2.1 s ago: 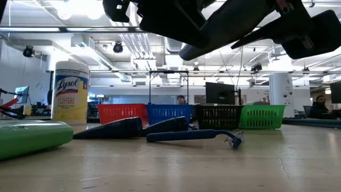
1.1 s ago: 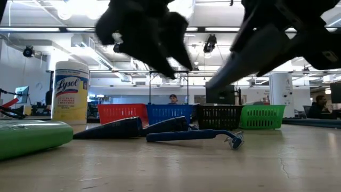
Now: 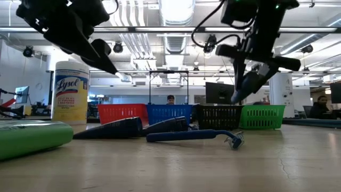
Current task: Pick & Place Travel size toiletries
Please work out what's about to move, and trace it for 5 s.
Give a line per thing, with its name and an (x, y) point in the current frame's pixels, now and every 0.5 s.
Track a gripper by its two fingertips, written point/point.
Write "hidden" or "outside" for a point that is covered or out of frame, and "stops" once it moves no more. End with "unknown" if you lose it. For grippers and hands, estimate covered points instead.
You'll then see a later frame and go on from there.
dark gray bottle: (247, 88) (246, 97) (245, 100) (243, 100) stops
dark blue tube: (109, 129) (109, 129) (109, 129) (109, 129) (109, 129) (109, 129) (111, 120) (117, 100) (126, 83) hidden hidden
robot's left gripper: (118, 67)/(102, 55) (109, 76)/(89, 63) (80, 87)/(47, 65) (90, 81)/(60, 57) (130, 108)/(110, 107) (125, 135)/(107, 140) (123, 136)/(112, 139) (134, 78)/(130, 77) (134, 65)/(137, 61) (133, 95)/(138, 92) (128, 97)/(138, 92)
robot's right gripper: (237, 90)/(252, 93) (238, 98)/(256, 99) (234, 91)/(259, 94) (236, 69)/(260, 76) (248, 72)/(272, 80) (251, 73)/(273, 80) (219, 53)/(239, 69) (205, 25)/(224, 51) (194, 27)/(217, 51) (192, 26)/(216, 52) (196, 26)/(220, 53)

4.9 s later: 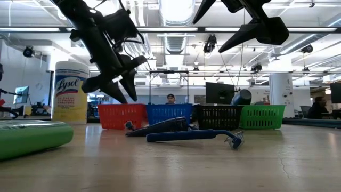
dark blue tube: (159, 127) (159, 127) (159, 127) (155, 126) (151, 125) (144, 114) (135, 88) (127, 73) (125, 101) hidden hidden
robot's left gripper: (130, 100)/(139, 96) (103, 72)/(110, 61) (149, 76)/(146, 74) (177, 116)/(178, 124) (165, 129)/(164, 137) (159, 131)/(159, 134) (154, 68)/(156, 66) (135, 80)/(138, 78) (128, 98)/(135, 95) (127, 77)/(136, 68) (28, 102)/(41, 86)
robot's right gripper: (194, 25)/(218, 52) (201, 28)/(225, 56) (218, 36)/(238, 60) (239, 33)/(262, 59) (245, 35)/(268, 62) (246, 37)/(265, 60) (240, 30)/(256, 48) (232, 28)/(251, 47) (231, 27)/(252, 48) (231, 27)/(253, 49) (233, 29)/(252, 48)

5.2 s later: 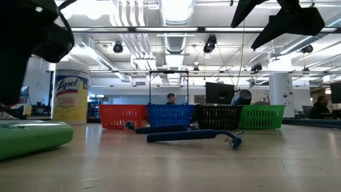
green bottle: hidden hidden hidden hidden hidden hidden hidden (70, 70) (135, 40) (168, 33) (173, 30)
green bottle: (31, 139) (29, 137) (41, 141) (40, 135) (42, 138) (44, 141) stops
robot's left gripper: outside/(11, 104) outside outside outside outside outside outside (67, 88)/(64, 80) (145, 52)/(148, 45) (165, 39)/(168, 33) (167, 42)/(170, 36)
robot's right gripper: (233, 29)/(252, 48) (236, 26)/(257, 49) (239, 27)/(257, 48) (247, 41)/(266, 60) (244, 27)/(263, 53) (231, 5)/(247, 36) (229, 5)/(245, 33) outside/(230, 26) outside/(198, 25) (179, 8)/(196, 41) (180, 16)/(191, 38)

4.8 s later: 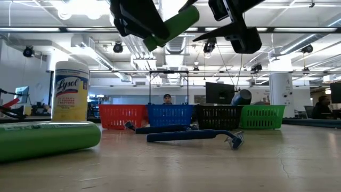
green bottle: (172, 28) (176, 33) (186, 49) (205, 82) hidden hidden hidden hidden hidden hidden hidden
robot's left gripper: (166, 40)/(169, 34) (170, 42)/(173, 37) (154, 42)/(158, 32) (99, 76)/(95, 60) (74, 91)/(66, 65) (68, 89)/(57, 58) (57, 97)/(48, 65) (49, 96)/(39, 62) (57, 94)/(29, 64) (59, 93)/(29, 64) (50, 77)/(34, 35)
robot's right gripper: (179, 13)/(193, 41) (181, 20)/(189, 36) (201, 50)/(206, 57) (215, 87)/(222, 89) (209, 85)/(222, 86) (206, 52)/(225, 62) (228, 25)/(249, 49) (232, 20)/(252, 45) (222, 21)/(252, 46) (209, 1)/(244, 36) (215, 5)/(241, 39)

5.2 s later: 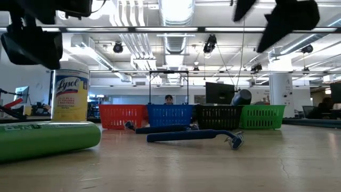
green bottle: (44, 141) (43, 139) (43, 139) (66, 113) (115, 44) (157, 7) (172, 17) (186, 27) (210, 52) (217, 83) hidden
robot's left gripper: (58, 65)/(53, 20) (50, 111)/(66, 89) outside (9, 172)/outside (115, 50)/(113, 39) (151, 22)/(154, 12) (164, 21)/(169, 12) (167, 24)/(174, 14) (115, 51)/(118, 45) (81, 77)/(83, 52) (80, 60)/(78, 34)
robot's right gripper: (235, 22)/(257, 52) (272, 48)/(282, 64) (280, 45)/(286, 63) (293, 36)/(297, 59) outside/(260, 34) outside/(205, 15) outside/(197, 17) outside/(191, 13) (215, 42)/(221, 47) (216, 83)/(222, 82) (206, 92)/(221, 90)

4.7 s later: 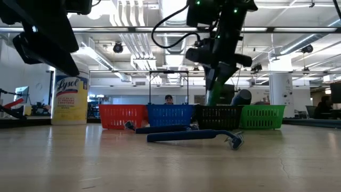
blue disposable razor: (196, 137) (196, 137) (196, 137) (196, 137) (196, 137) (196, 137) (195, 111) (194, 78) (185, 80) (173, 103) hidden
robot's left gripper: (78, 72)/(78, 48) (85, 60)/(83, 35) (144, 67)/(138, 53) (163, 88)/(152, 79) (183, 93)/(168, 84) (182, 119)/(165, 121) (193, 144)/(183, 151) (184, 125)/(183, 125) (170, 59)/(172, 57) (169, 97)/(172, 95) (169, 91)/(180, 84)
robot's right gripper: (209, 89)/(217, 89) (209, 79)/(226, 80) (273, 41)/(287, 51) outside outside outside outside outside outside (332, 26)/outside (334, 26)/outside

